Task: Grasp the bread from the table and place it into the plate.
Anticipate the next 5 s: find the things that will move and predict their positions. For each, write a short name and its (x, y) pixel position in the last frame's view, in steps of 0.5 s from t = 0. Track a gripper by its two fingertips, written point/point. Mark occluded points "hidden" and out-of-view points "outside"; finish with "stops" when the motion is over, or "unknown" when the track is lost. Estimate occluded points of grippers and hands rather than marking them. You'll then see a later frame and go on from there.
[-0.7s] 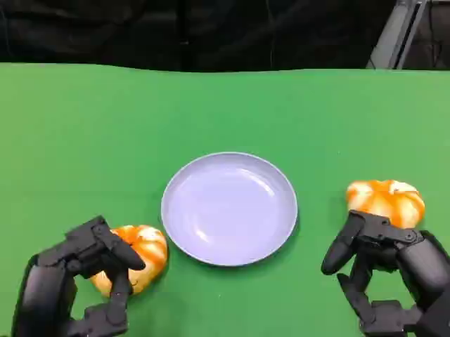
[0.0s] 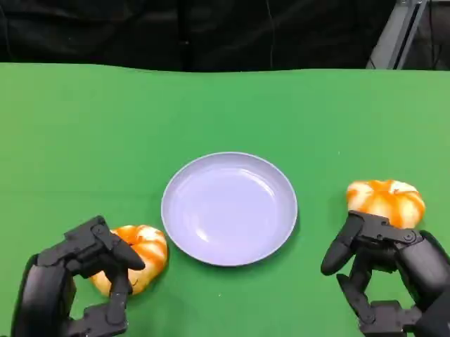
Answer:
orange striped bread roll: (129, 260) (129, 260) (129, 260) (126, 253) (135, 233) (158, 193) (186, 190) (216, 213) (234, 226) stops
left gripper: (120, 270)/(143, 266) (134, 291)/(146, 243) (147, 311)/(150, 220) (139, 286)/(143, 224) (144, 257)/(147, 212) (167, 221)/(167, 175) (186, 212)/(194, 160) (204, 221)/(224, 159) (202, 230)/(229, 170) (172, 239)/(196, 201) (141, 249)/(162, 232)

